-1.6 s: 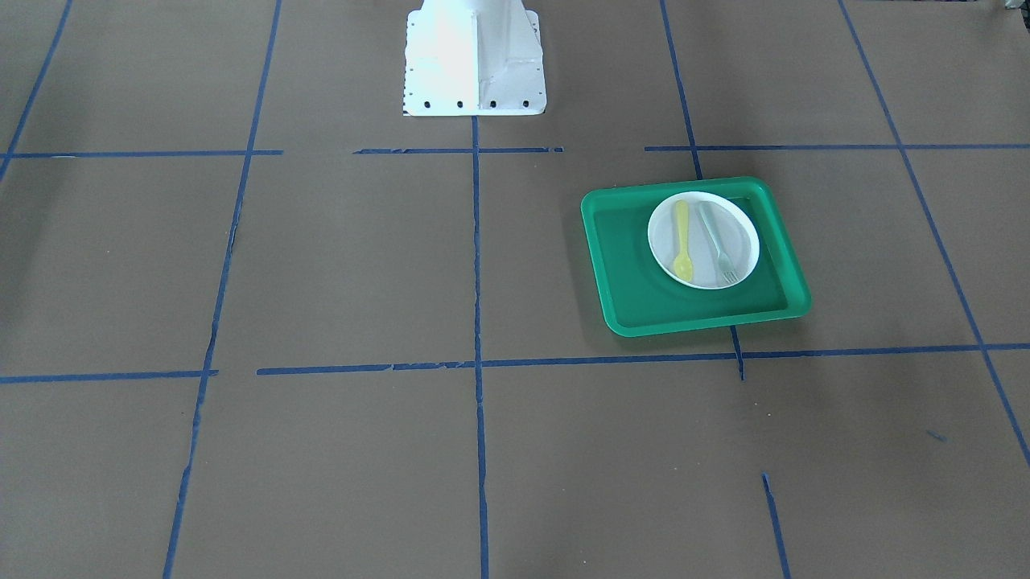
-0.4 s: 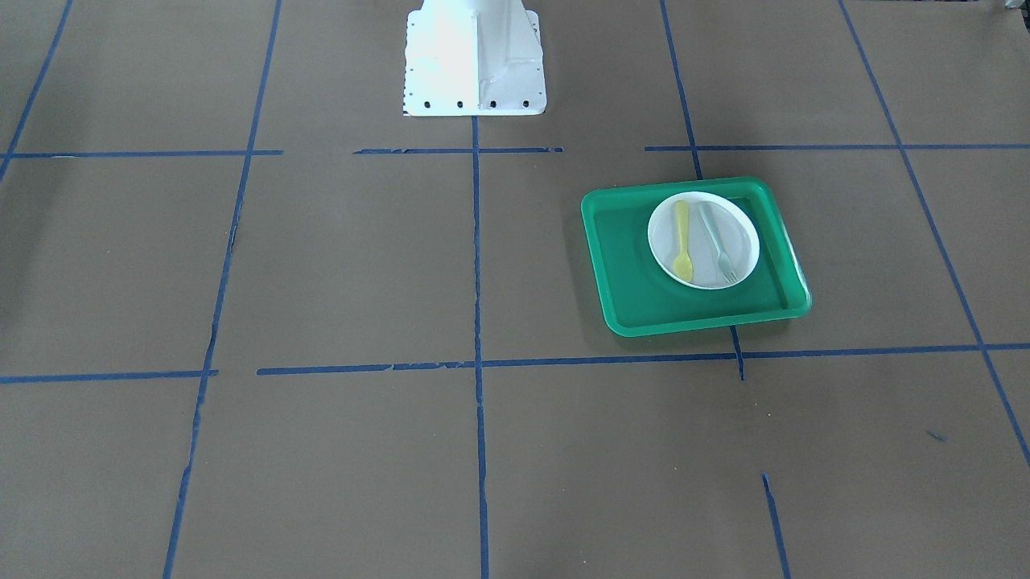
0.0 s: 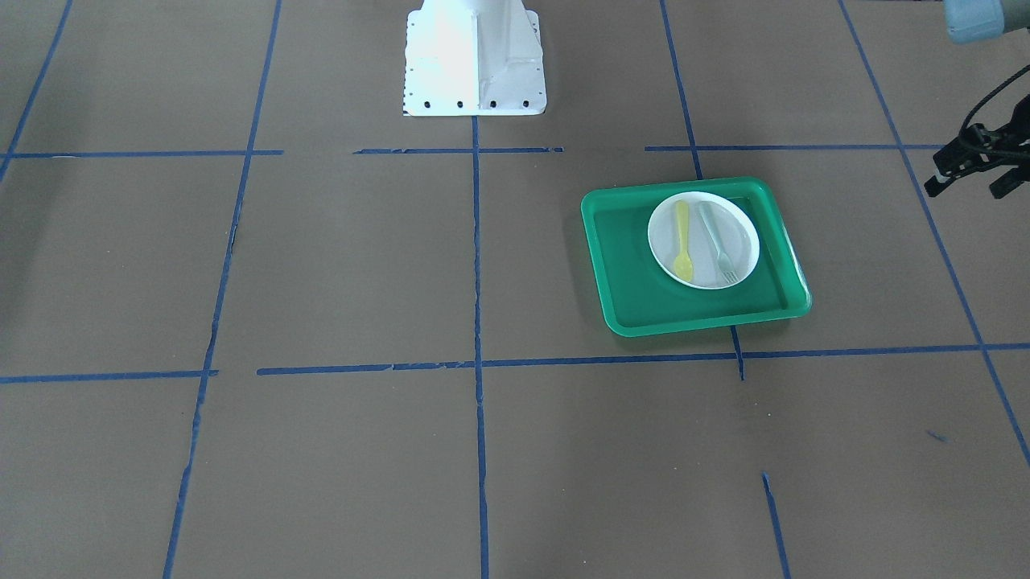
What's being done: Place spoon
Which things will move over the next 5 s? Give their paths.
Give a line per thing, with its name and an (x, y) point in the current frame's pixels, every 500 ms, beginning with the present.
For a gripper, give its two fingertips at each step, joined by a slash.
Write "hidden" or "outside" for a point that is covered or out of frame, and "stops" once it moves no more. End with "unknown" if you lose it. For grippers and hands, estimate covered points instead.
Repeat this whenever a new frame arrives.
yellow plastic spoon: (682, 243) (682, 243) (682, 243) (682, 243) (682, 243) (682, 243) (682, 243) (684, 242) (687, 234) (693, 224) (672, 236)
robot's left gripper: (996, 195)/(934, 193) (866, 209)/(806, 204) (775, 232)/(718, 231) (727, 250)/(677, 250) (709, 249)/(669, 249) (703, 249)/(669, 249) (693, 250)/(675, 250) (688, 250)/(679, 249) (690, 240)/(681, 240) (697, 226)/(688, 225) (662, 242)/(652, 242)

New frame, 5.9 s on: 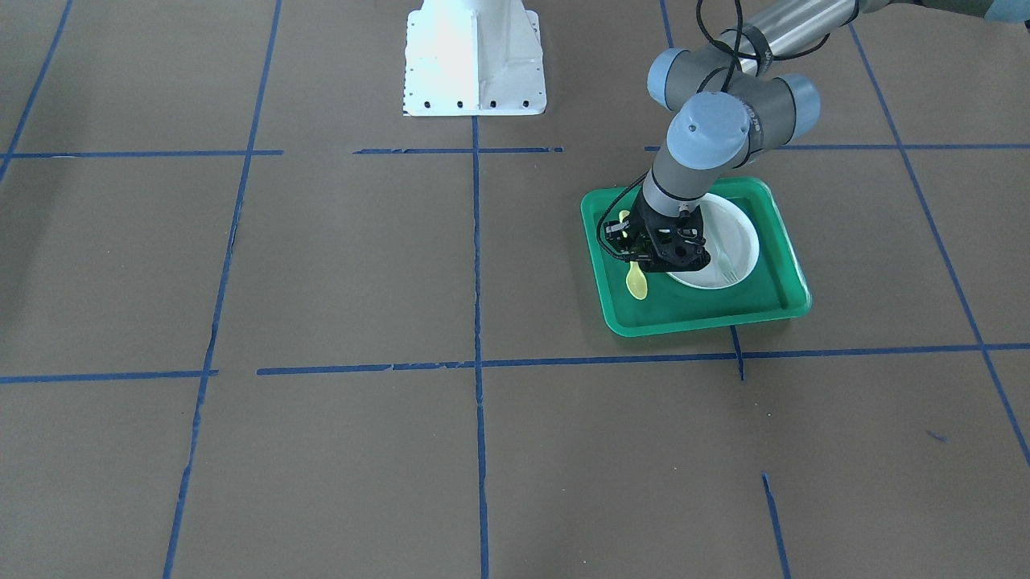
robot's left gripper: (636, 263)/(628, 263) (644, 261)/(622, 261) (672, 249)/(620, 247) (774, 249)/(705, 240) (938, 267)/(860, 250) outside/(1021, 222) outside outside stops

